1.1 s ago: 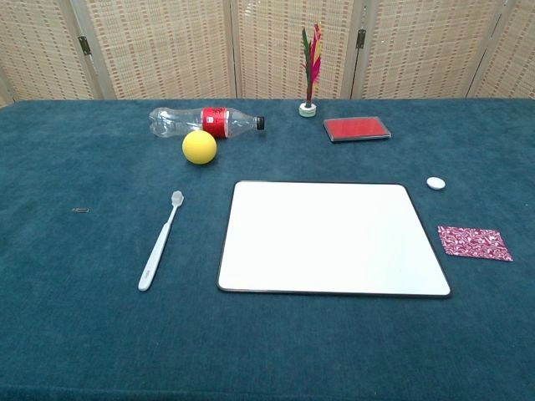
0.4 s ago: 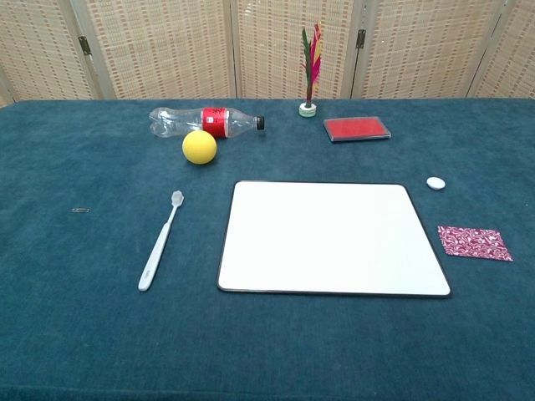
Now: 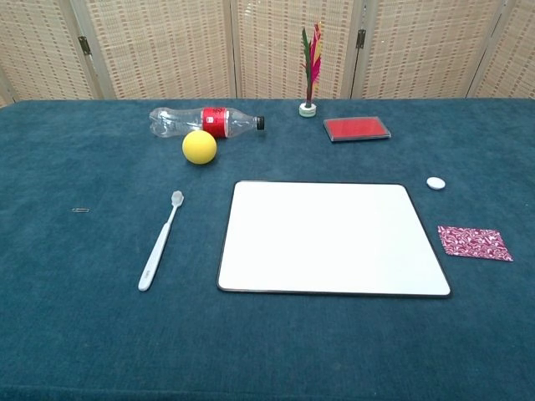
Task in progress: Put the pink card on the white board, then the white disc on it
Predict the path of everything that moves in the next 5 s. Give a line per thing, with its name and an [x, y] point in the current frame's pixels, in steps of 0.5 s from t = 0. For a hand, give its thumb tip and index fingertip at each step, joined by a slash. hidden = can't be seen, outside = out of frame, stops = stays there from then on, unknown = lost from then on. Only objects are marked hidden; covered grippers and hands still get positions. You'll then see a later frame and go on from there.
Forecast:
pink patterned card: [474, 242] [474, 242] [474, 242] [474, 242] [474, 242] [470, 237] [462, 224] [406, 219] [380, 216] [380, 226] [380, 226]
five-fingered robot hand: outside [533, 241]/[512, 199] [500, 245]/[473, 203] [495, 255]/[469, 213] [489, 260]/[464, 219] [484, 256]/[462, 220] [478, 240]/[462, 211] [418, 230]/[410, 208] [395, 228]/[378, 198] [421, 214]/[392, 163] [474, 173]/[453, 138]

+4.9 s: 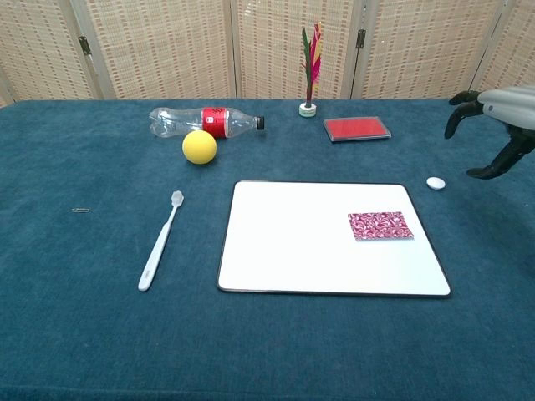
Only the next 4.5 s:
small white disc: [436, 183] [436, 183] [436, 183] [436, 183] [436, 183] [425, 178] [409, 190] [391, 212] [386, 221] [385, 222]
five-fingered robot hand: [469, 173]/[447, 136] [482, 174]/[466, 146] [453, 190]/[439, 165] [440, 188]/[429, 169] [441, 192]/[432, 176] [429, 186]/[423, 171] [414, 199]/[405, 182] [396, 222]/[385, 204] [398, 228]/[369, 191] [437, 200]/[402, 146]

